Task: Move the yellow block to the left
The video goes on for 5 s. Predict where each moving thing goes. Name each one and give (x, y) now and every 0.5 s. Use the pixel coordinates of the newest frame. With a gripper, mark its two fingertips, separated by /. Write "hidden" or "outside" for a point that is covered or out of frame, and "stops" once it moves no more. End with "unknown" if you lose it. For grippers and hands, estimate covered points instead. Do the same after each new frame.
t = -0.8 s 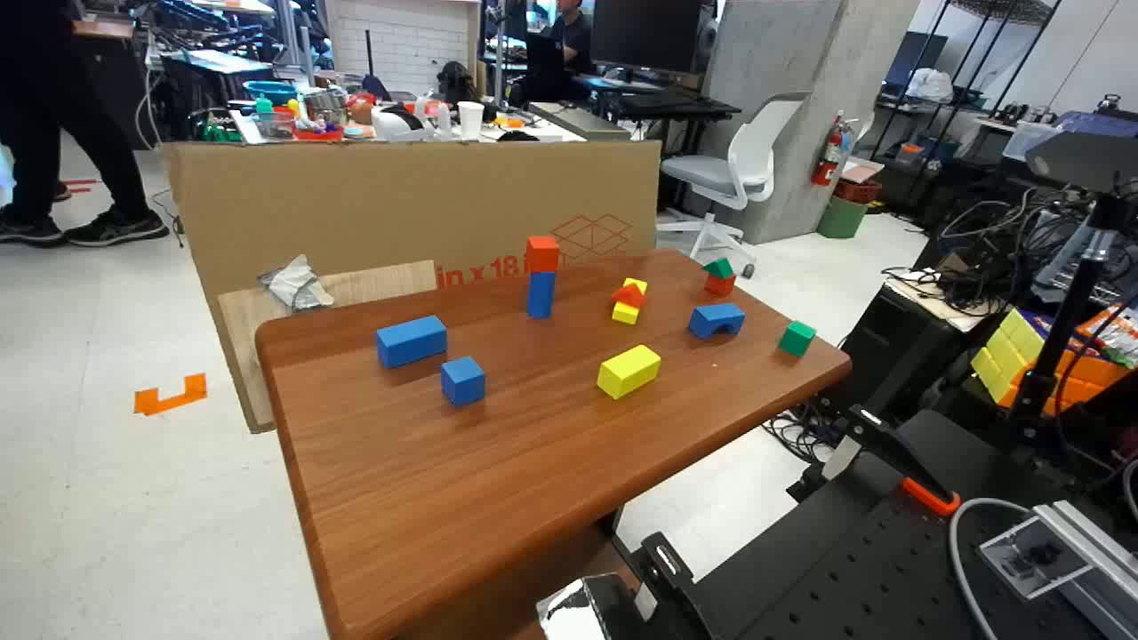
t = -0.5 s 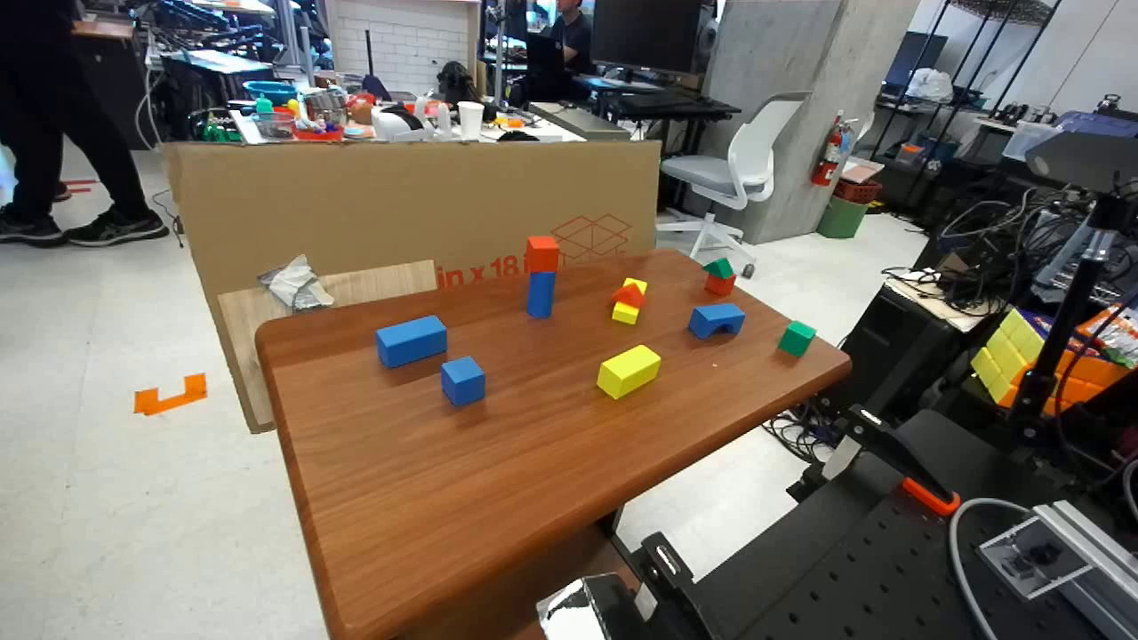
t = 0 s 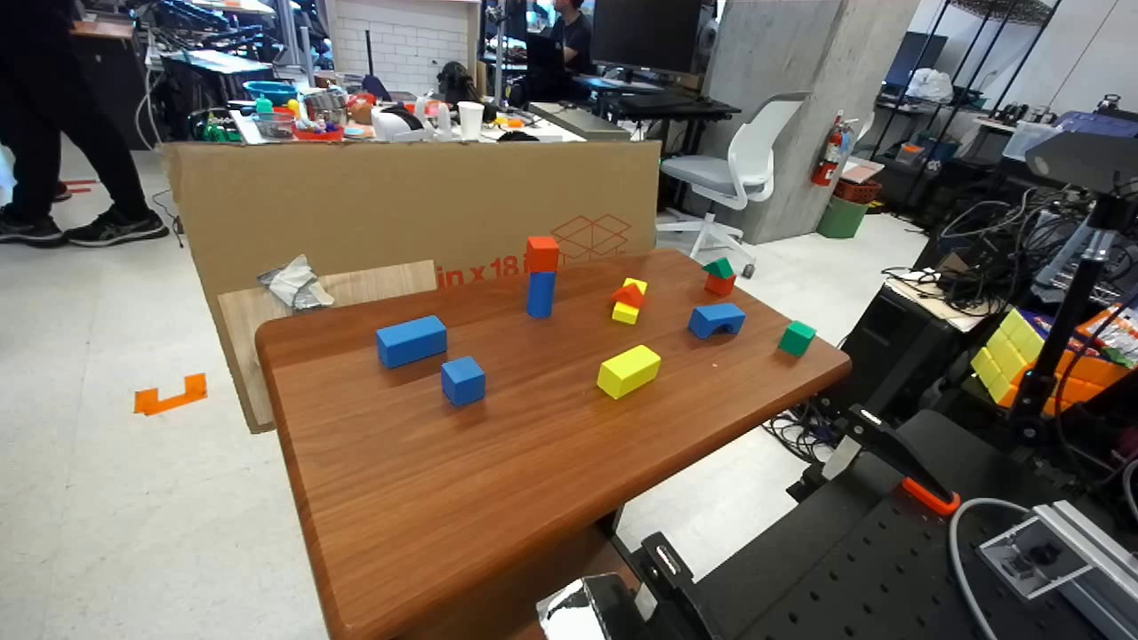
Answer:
long yellow block: (628, 372) (628, 372) (628, 372) (628, 372) (628, 372) (628, 372) (628, 372) (628, 372) (626, 373) (616, 382) (574, 411)
gripper: outside (747, 139)/(685, 138) (711, 263)/(649, 281) (694, 306)/(638, 336) (683, 333)/(632, 368) (698, 358)/(652, 397) (687, 374)/(645, 419) (659, 366)/(616, 412) (656, 377)/(625, 410) (648, 379)/(620, 412) (608, 417)/(575, 457)

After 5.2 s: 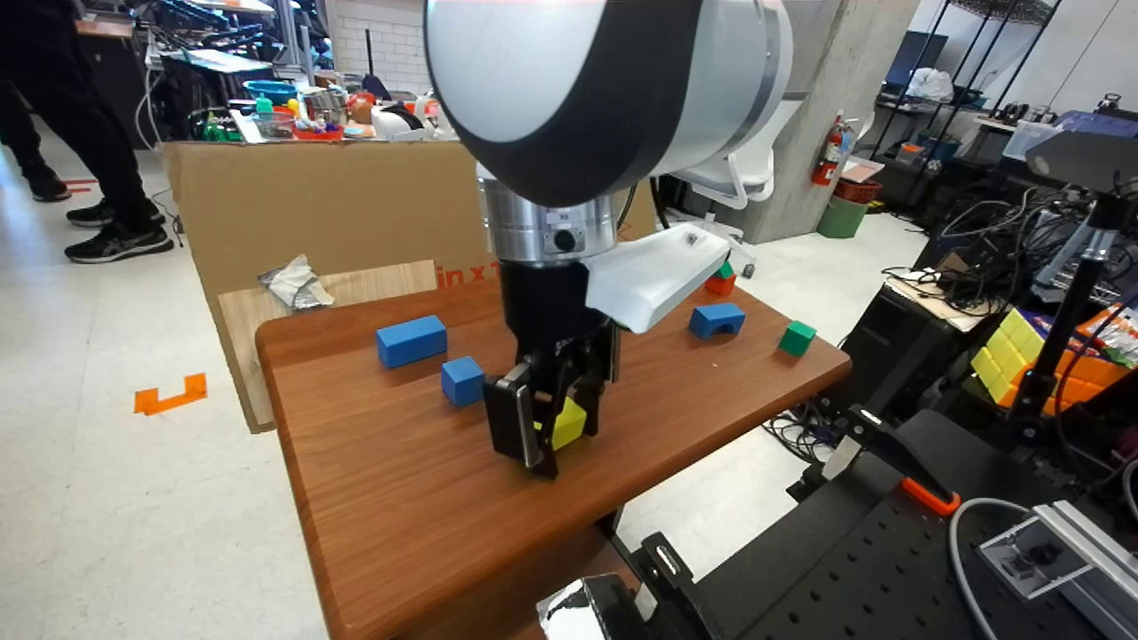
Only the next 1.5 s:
long yellow block: (551, 427) (531, 436) stops
gripper: (586, 433)/(549, 475) (569, 444)/(528, 487) (570, 436)/(514, 495) (580, 400)/(508, 452)

